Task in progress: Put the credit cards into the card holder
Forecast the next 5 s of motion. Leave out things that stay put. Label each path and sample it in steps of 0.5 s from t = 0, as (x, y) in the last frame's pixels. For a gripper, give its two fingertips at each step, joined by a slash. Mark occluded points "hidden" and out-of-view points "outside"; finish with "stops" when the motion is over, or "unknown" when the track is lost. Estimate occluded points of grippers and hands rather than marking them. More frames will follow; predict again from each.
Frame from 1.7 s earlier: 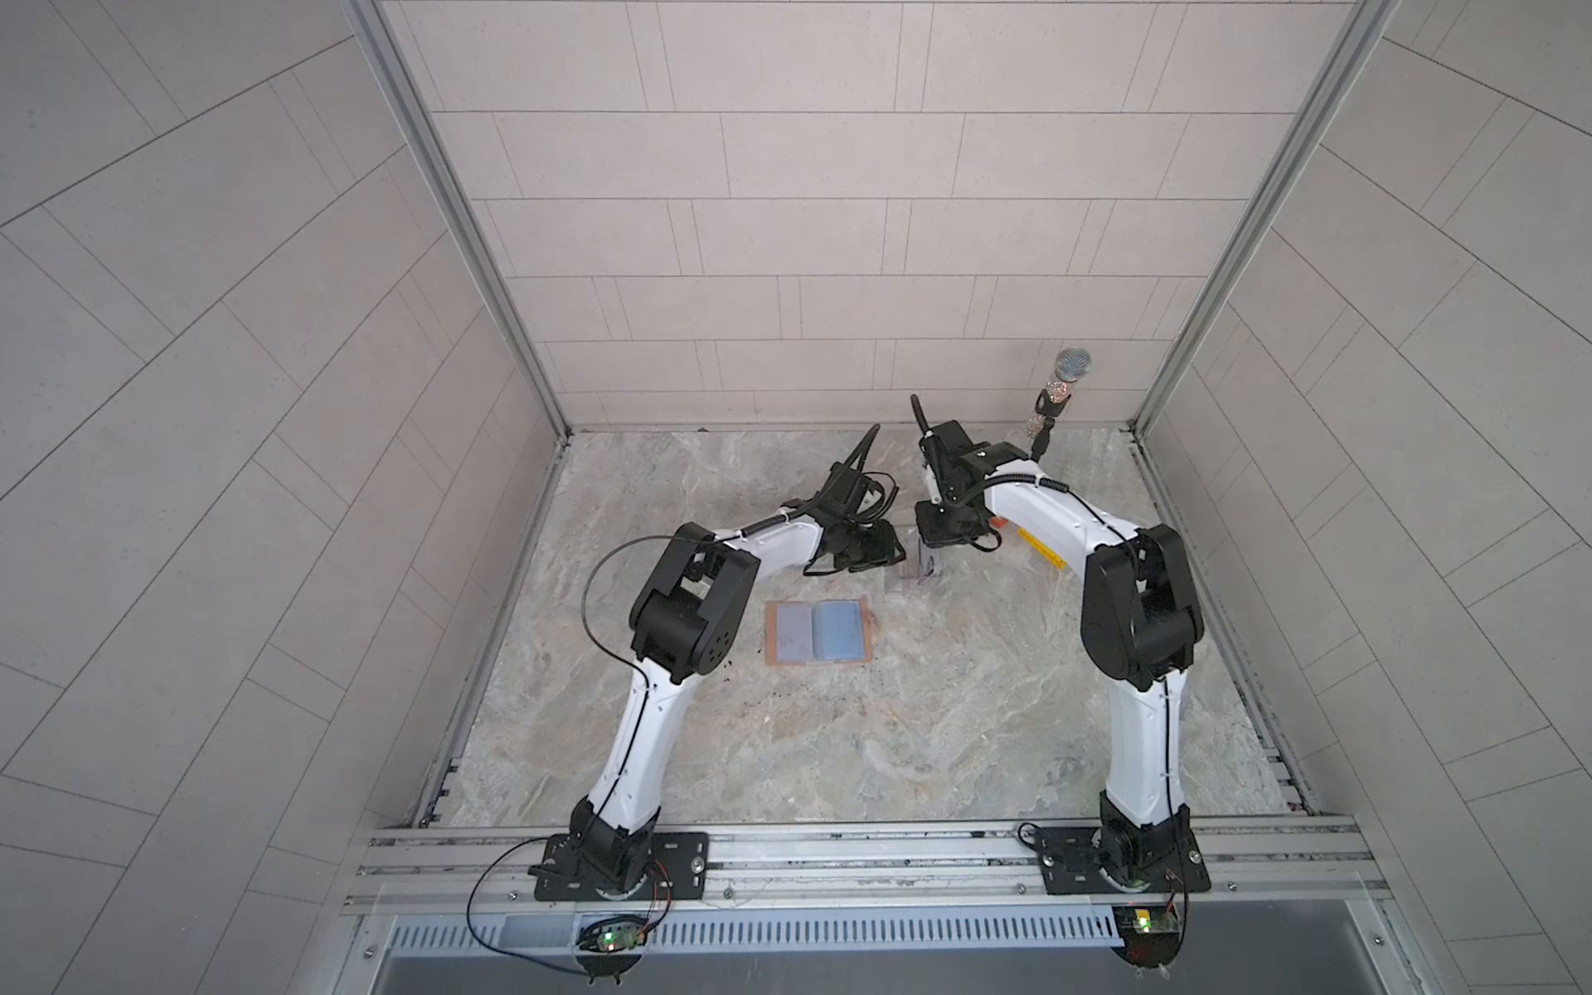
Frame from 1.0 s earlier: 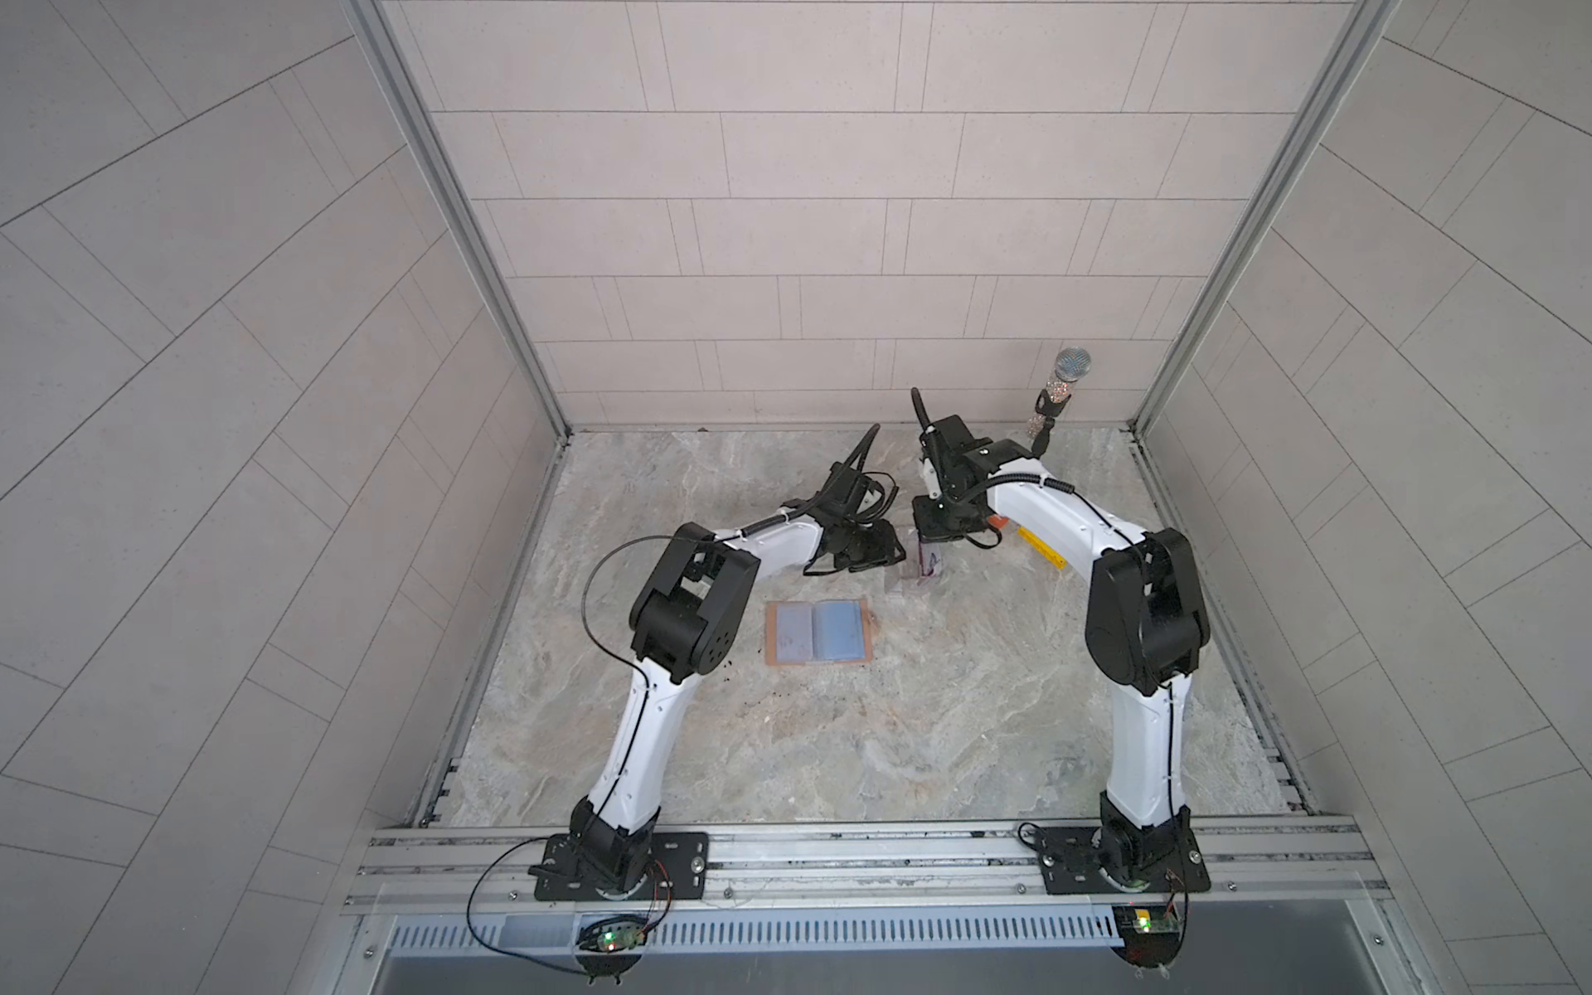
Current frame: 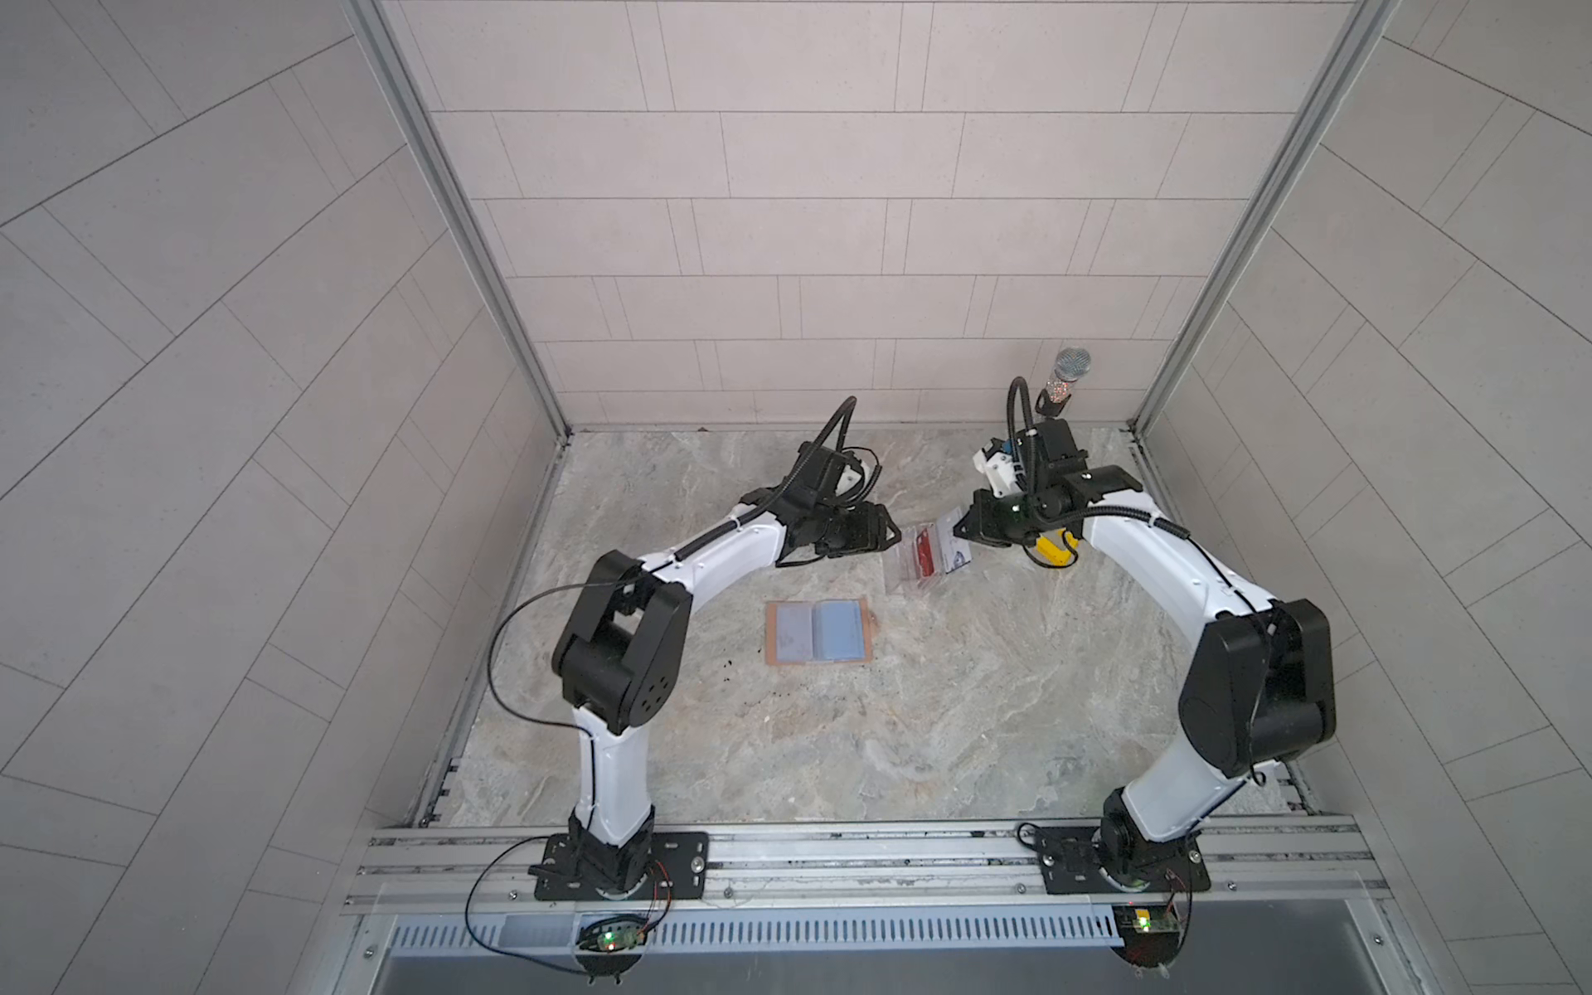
white credit card: (953, 545) (907, 581) (861, 617) (835, 625) (826, 629) stops
left gripper: (900, 537)/(895, 527) (849, 578)/(844, 568) (799, 619)/(793, 609) (793, 627)/(788, 617) (791, 629)/(786, 619) (791, 630)/(786, 620) (788, 632)/(783, 622) (786, 634)/(781, 624) (780, 642)/(777, 632) stops
right gripper: (953, 530)/(955, 535) (907, 566)/(909, 571) (861, 602)/(863, 607) (835, 610)/(838, 615) (828, 612)/(831, 617) stops

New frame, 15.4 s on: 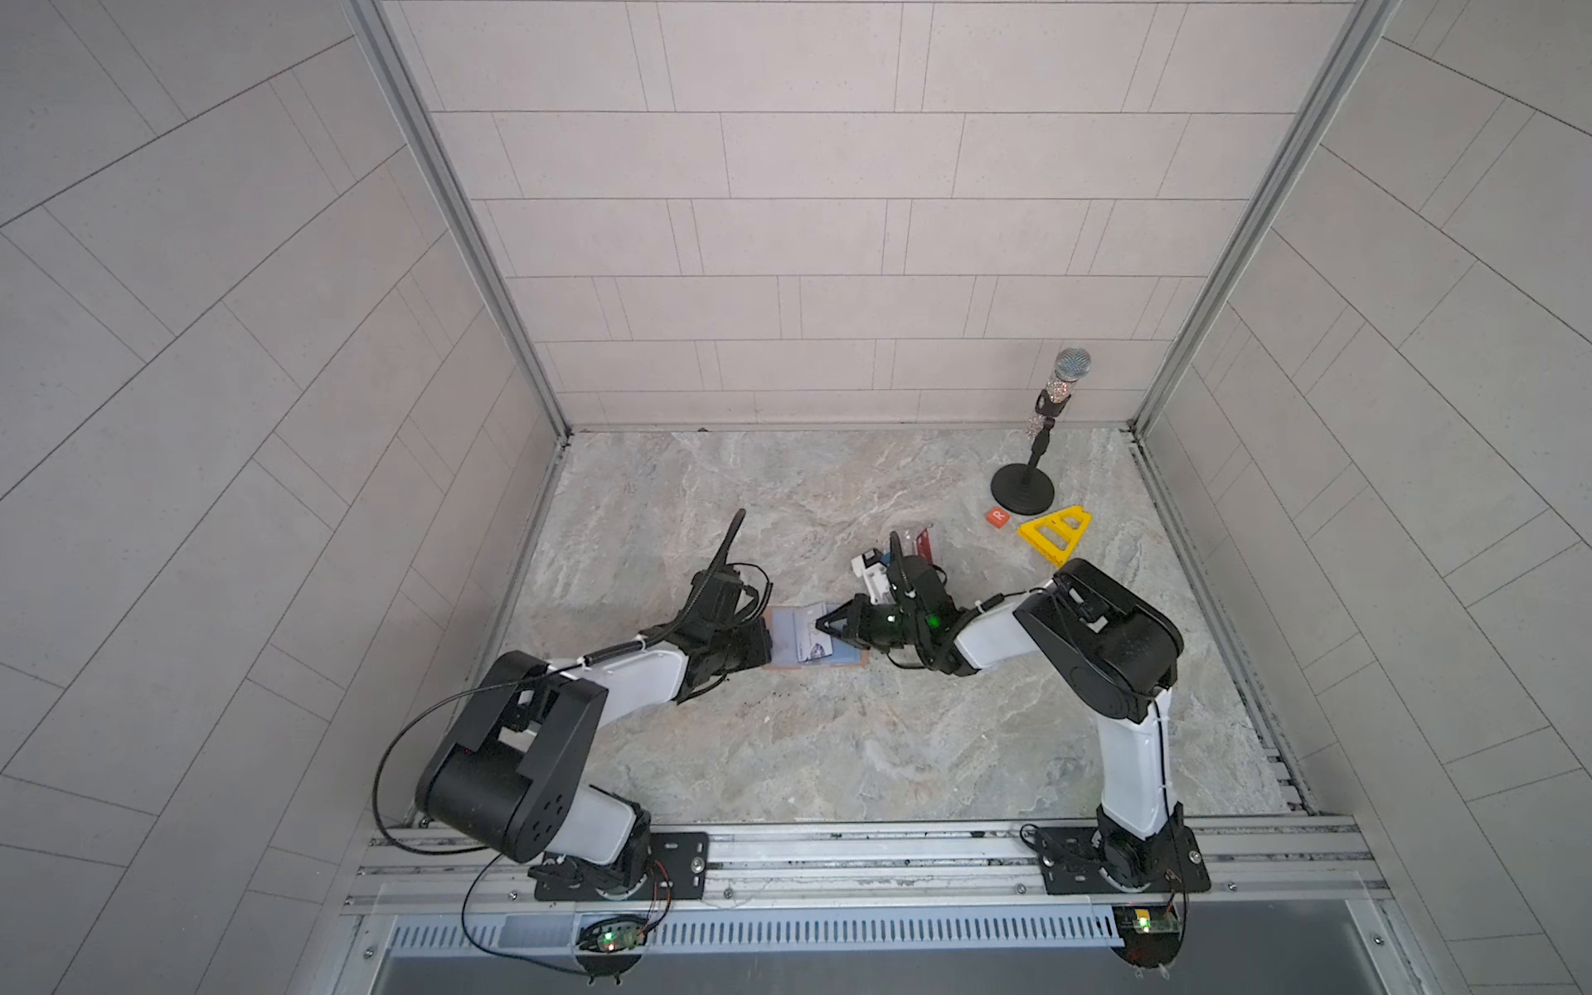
left gripper: (771, 654)/(769, 644) (771, 654)/(769, 644) (771, 654)/(769, 644) (772, 654)/(769, 644) (774, 654)/(771, 644) (774, 654)/(771, 644) (774, 654)/(772, 644) (775, 654)/(773, 644) (775, 657)/(772, 647) (787, 661)/(784, 649) (815, 658)/(812, 646)
right gripper: (816, 622)/(818, 627) (809, 620)/(813, 630) (801, 626)/(809, 640) (801, 635)/(815, 652) (816, 637)/(825, 654) (827, 639)/(834, 654) (827, 640)/(832, 655) (816, 641)/(821, 656) (811, 643)/(816, 658) (829, 634)/(837, 650) (852, 629)/(861, 645)

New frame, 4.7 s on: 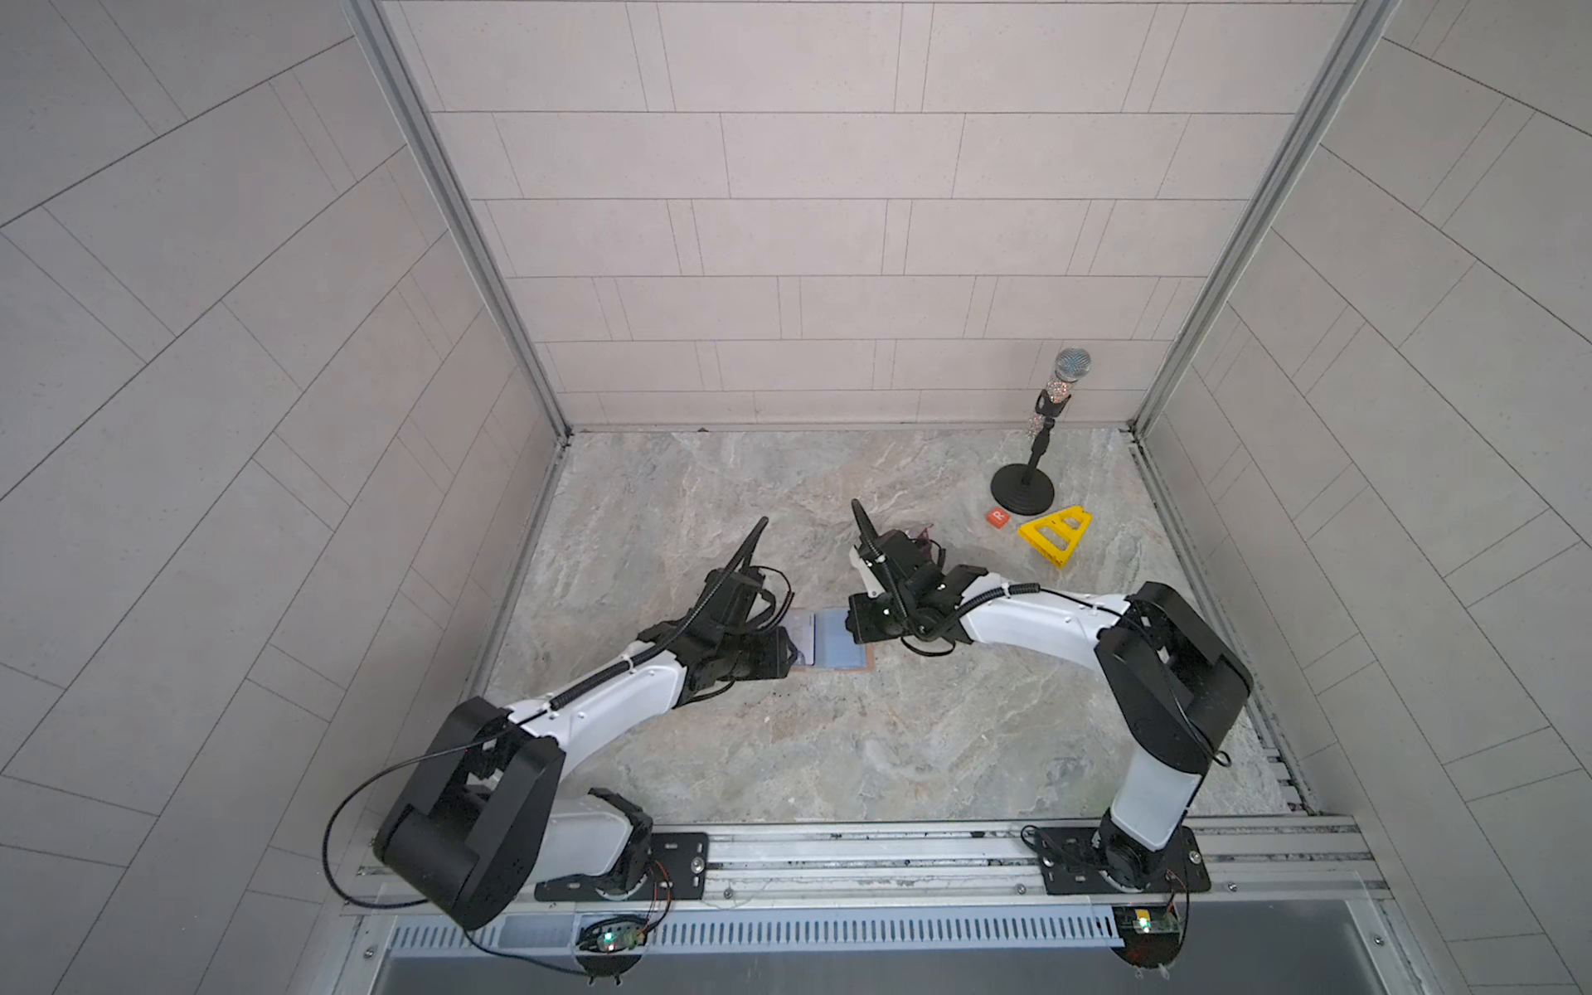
left gripper: (799, 662)/(796, 649) (829, 655)/(826, 644) (841, 652)/(838, 642) (836, 652)/(833, 642) (833, 654)/(831, 644) (831, 656)/(829, 646) (833, 655)/(830, 645) (826, 648)/(824, 631) (784, 652)/(784, 629) (816, 625)/(815, 605) (848, 598)/(846, 582)
right gripper: (846, 624)/(856, 642) (858, 633)/(866, 647) (861, 634)/(868, 647) (858, 634)/(866, 647) (863, 629)/(873, 644) (857, 644)/(867, 657) (850, 647)/(858, 659) (827, 647)/(838, 656) (791, 642)/(806, 649) (844, 602)/(859, 615) (897, 563)/(912, 581)

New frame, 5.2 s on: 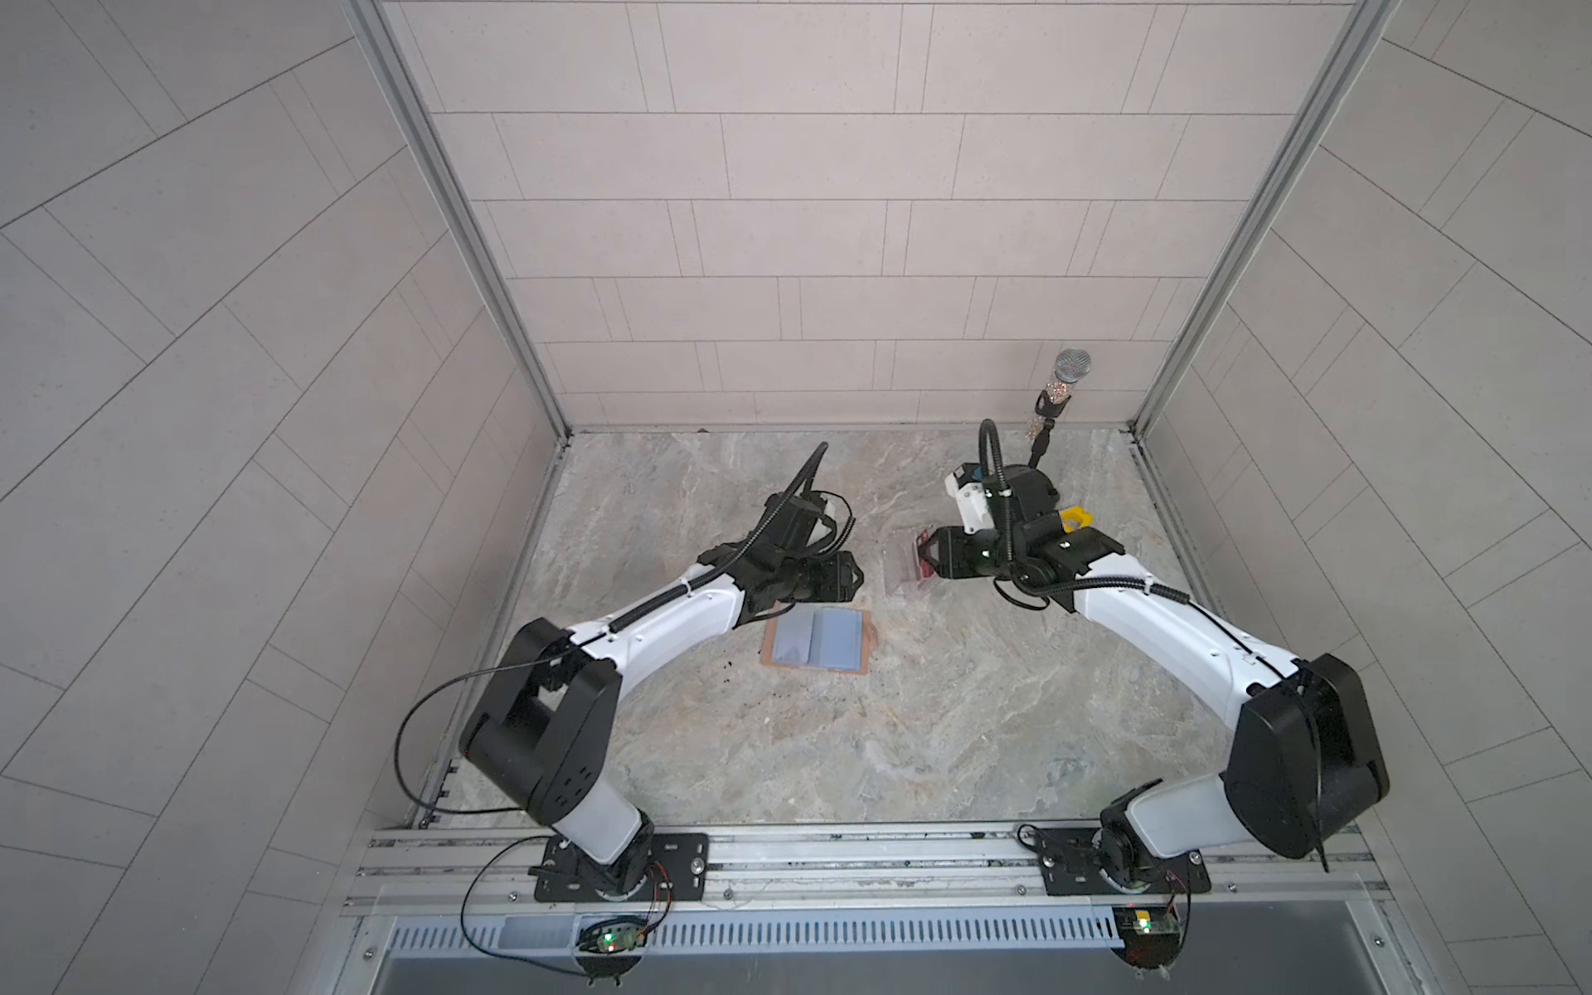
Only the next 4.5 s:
left gripper: (861, 587)/(858, 572) (878, 575)/(874, 562) (896, 562)/(889, 551) (904, 558)/(896, 548) (905, 560)/(898, 550) (905, 560)/(898, 550) (903, 562)/(898, 552) (907, 566)/(901, 556) stops

